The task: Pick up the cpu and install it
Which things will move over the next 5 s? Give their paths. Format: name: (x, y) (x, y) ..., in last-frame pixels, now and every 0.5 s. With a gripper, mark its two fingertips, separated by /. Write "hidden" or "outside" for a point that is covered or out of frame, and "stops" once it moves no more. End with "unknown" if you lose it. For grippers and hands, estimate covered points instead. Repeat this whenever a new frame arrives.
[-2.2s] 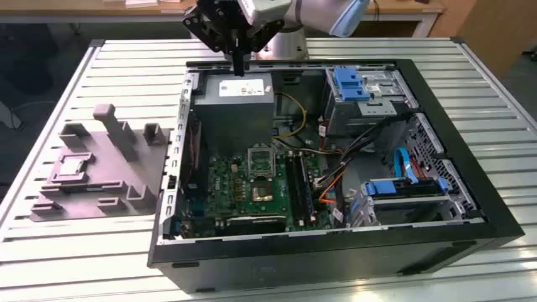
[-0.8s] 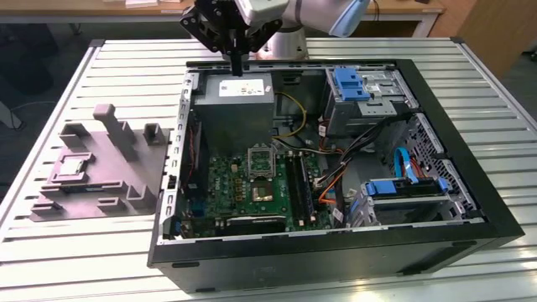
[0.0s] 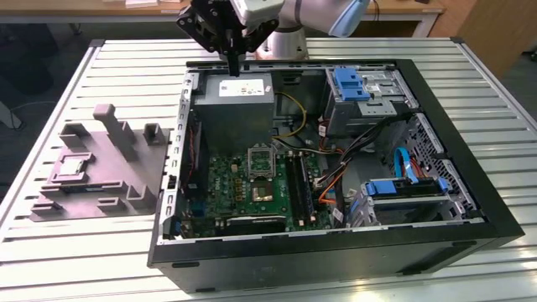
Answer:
gripper: (237, 76)/(237, 76) (234, 76)/(234, 76) (233, 76)/(232, 76) (232, 76)/(232, 76) (231, 76)/(231, 76) (231, 76)/(231, 76) (231, 76)/(230, 76) (228, 76)/(228, 76) (218, 77)/(218, 77) stops

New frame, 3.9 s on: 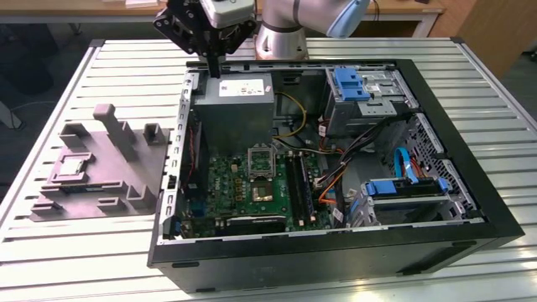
gripper: (218, 77)/(218, 77) (218, 77)/(217, 77) (215, 78)/(215, 78) (214, 78)/(214, 78) (213, 78)/(212, 78) (208, 80)/(207, 80) (207, 80)/(207, 80) (206, 80)/(206, 80) (205, 80)/(204, 81) stops

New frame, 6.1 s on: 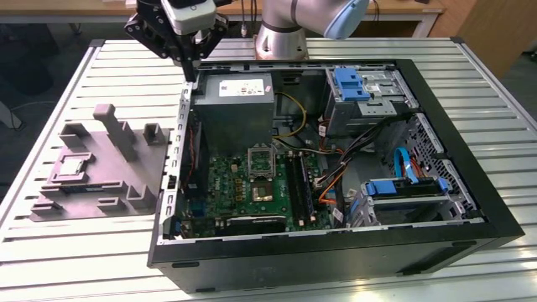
gripper: (195, 82)/(194, 82) (194, 82)/(194, 82) (193, 82)/(193, 82) (192, 82)/(192, 82) (192, 82)/(191, 82) (191, 82)/(190, 82) (190, 82)/(189, 82) (188, 82)/(187, 82) (186, 83)/(186, 83) stops

